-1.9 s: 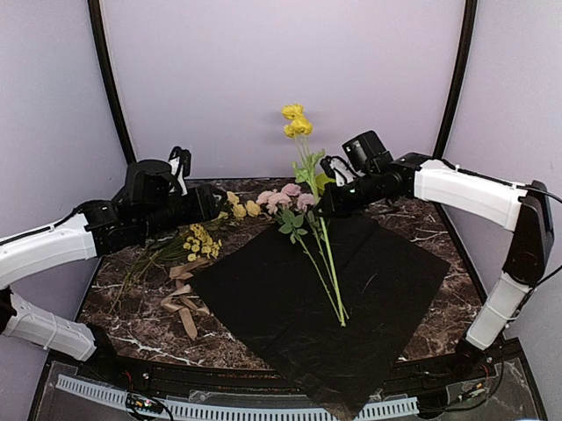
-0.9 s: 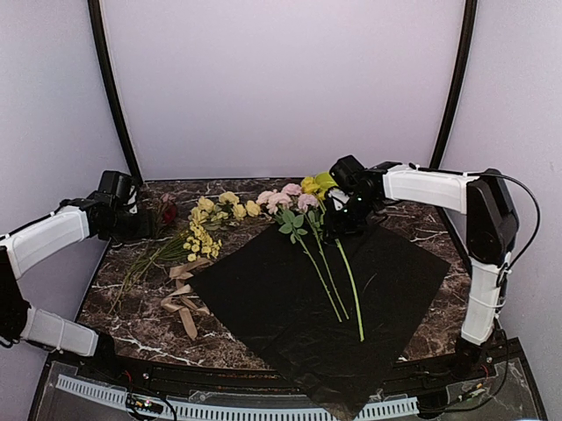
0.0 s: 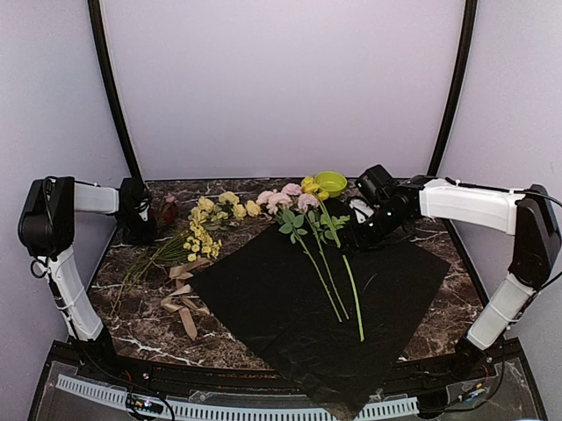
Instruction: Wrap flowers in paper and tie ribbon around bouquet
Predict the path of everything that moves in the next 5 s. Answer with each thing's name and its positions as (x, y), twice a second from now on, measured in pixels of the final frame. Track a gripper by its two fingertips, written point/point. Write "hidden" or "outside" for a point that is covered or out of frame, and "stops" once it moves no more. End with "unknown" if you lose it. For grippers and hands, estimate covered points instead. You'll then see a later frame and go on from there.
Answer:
dusty pink rose stem: (153, 240) (134, 179) (115, 117) (144, 94) (193, 98) (247, 150) (272, 163) (310, 202) (316, 235) stops
pale yellow rose spray: (209, 221) (210, 215) (211, 208) (210, 213) (209, 220) (209, 220) (209, 220) (209, 220) (209, 220) (209, 220) (189, 182)
robot's left gripper: (149, 243)/(151, 243) (133, 206)/(133, 206) (118, 134)/(118, 134) (149, 113)/(149, 113) (204, 114)/(204, 114) (258, 145)/(258, 145) (255, 163)/(259, 160) (216, 246)/(238, 246) (151, 235)/(172, 232) (138, 262)/(159, 260) (148, 266)/(150, 266)
robot's right gripper: (342, 252)/(356, 251) (343, 250)/(357, 248) (327, 237)/(341, 235) (298, 227)/(311, 221) (274, 217)/(286, 210) (253, 200)/(264, 198) (267, 205)/(267, 205) (328, 252)/(328, 252) (327, 247)/(340, 245) (328, 250)/(343, 249) (329, 256)/(344, 254)

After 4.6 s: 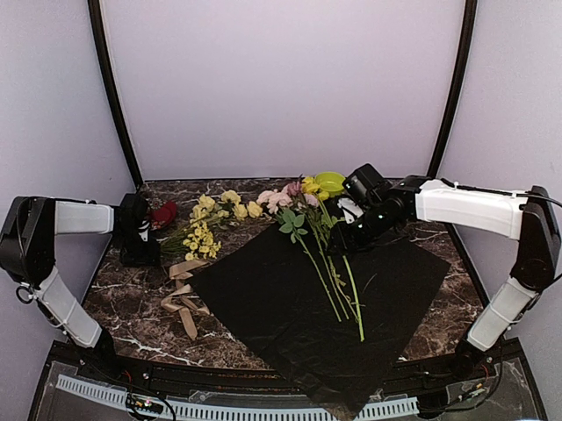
pale yellow rose spray: (209, 220) (182, 168) (156, 116) (214, 97) (282, 95) (301, 114) (314, 159) (302, 207) (292, 251) stops
robot's left gripper: (140, 265)/(158, 265) (149, 264)/(149, 265) (140, 211)/(140, 211) (203, 192)/(204, 192) (261, 217)/(261, 218) (261, 222)/(271, 227) (239, 274)/(260, 278) (227, 281)/(250, 286) (177, 260)/(200, 259) (136, 240)/(156, 234) (142, 242)/(152, 240)
robot's right gripper: (329, 253)/(343, 251) (330, 253)/(345, 251) (331, 245)/(346, 243) (276, 205)/(286, 202) (250, 177)/(257, 177) (268, 181)/(269, 181) (328, 250)/(329, 250) (335, 273)/(342, 271) (335, 260)/(346, 257) (342, 268)/(354, 266) (346, 272)/(358, 269)

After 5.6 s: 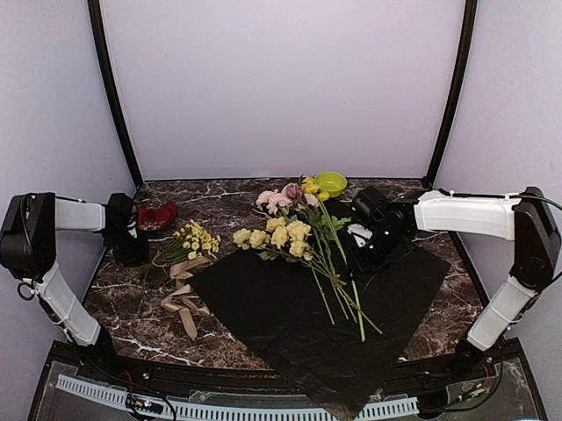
bunch of small yellow flowers: (185, 246) (185, 246) (186, 245) (187, 245) (177, 236) (168, 157) (263, 176) (290, 184) (328, 246) (338, 254) (346, 257)
robot's left gripper: (142, 263)/(149, 261) (132, 246)/(152, 243) (140, 258)/(161, 261) (147, 259)/(163, 263) (158, 258)/(158, 258) (163, 197)/(163, 197) (265, 232)/(265, 232) (275, 231)/(285, 236) (236, 293)/(257, 300) (208, 272)/(235, 278) (186, 287)/(212, 291)
robot's right gripper: (349, 278)/(362, 274) (351, 274)/(364, 271) (352, 279)/(365, 275) (352, 281)/(366, 277) (353, 283)/(366, 279) (346, 270)/(360, 266) (264, 210)/(274, 211) (278, 207)/(278, 207) (330, 249)/(339, 249) (359, 237)/(379, 236) (384, 280)/(404, 278)

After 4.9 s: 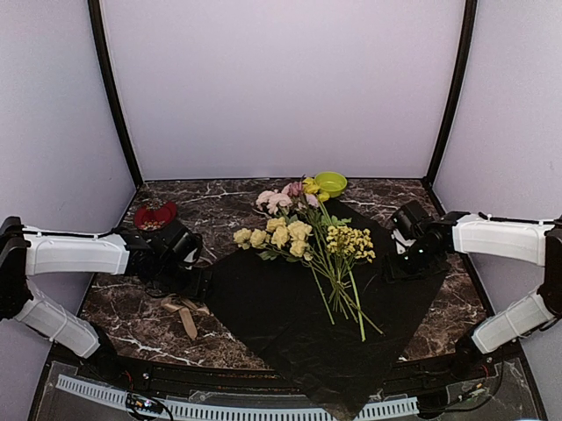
dusty pink rose stem: (316, 235) (316, 235) (316, 235) (312, 232) (307, 229) stops
pale yellow rose spray: (292, 251) (292, 251) (292, 251) (287, 247) (283, 243) stops
bunch of small yellow flowers: (346, 257) (346, 257) (346, 257) (339, 254) (332, 251) stops
light pink flower stems: (296, 225) (296, 225) (296, 225) (292, 222) (288, 219) stops
black wrapping paper: (322, 299) (322, 299) (322, 299) (315, 297) (309, 295) (306, 294) stops
robot's left gripper: (186, 287)/(213, 291) (193, 289)/(214, 290) (208, 281)/(208, 281) (196, 257)/(196, 257) (185, 247)/(202, 250) (253, 291)/(266, 316) (282, 363)/(272, 390) (282, 365)/(271, 388) (282, 375)/(278, 385) (285, 371)/(280, 382) (291, 348)/(288, 361)
robot's right gripper: (384, 278)/(404, 276) (383, 289)/(402, 287) (373, 291)/(391, 291) (360, 280)/(376, 280) (356, 281)/(373, 279) (337, 326)/(352, 319) (318, 347)/(333, 339) (310, 355)/(324, 348) stops

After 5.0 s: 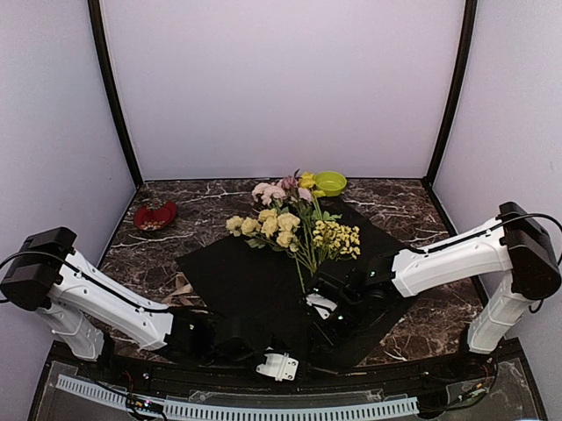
robot's left gripper: (291, 348)/(288, 362) (289, 345)/(289, 345) (289, 329)/(289, 329) (291, 334)/(291, 334) (292, 334)/(292, 334) (289, 334)/(289, 334) (286, 333)/(286, 333) (286, 333)/(286, 333) (286, 334)/(286, 334) (285, 326)/(286, 345) (280, 317)/(282, 349)
robot's right gripper: (309, 354)/(323, 347) (312, 333)/(327, 327) (340, 296)/(356, 294) (324, 303)/(338, 301) (312, 299)/(327, 295) (346, 335)/(359, 327) (340, 344)/(354, 329) (340, 358)/(352, 339) (341, 344)/(348, 332) (344, 336)/(344, 336) (348, 326)/(348, 326)

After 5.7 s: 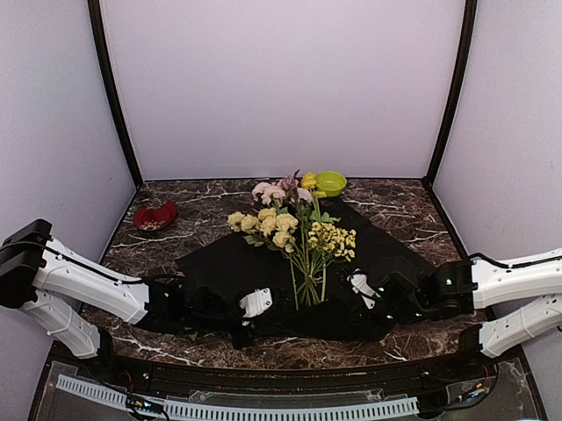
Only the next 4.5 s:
robot's left gripper: (281, 324)/(282, 327) (279, 321)/(279, 321) (274, 327)/(274, 327) (274, 327)/(274, 327) (262, 311)/(269, 322) (295, 306)/(305, 324) (293, 327)/(298, 336) (247, 336)/(253, 344) (294, 320)/(299, 328) (264, 328)/(269, 334)
robot's right gripper: (349, 318)/(349, 318) (345, 311)/(346, 310) (338, 299)/(345, 294) (336, 332)/(341, 330) (342, 335)/(346, 334) (342, 334)/(345, 333) (342, 334)/(346, 333) (343, 334)/(347, 333) (343, 334)/(347, 333) (351, 335)/(356, 333)

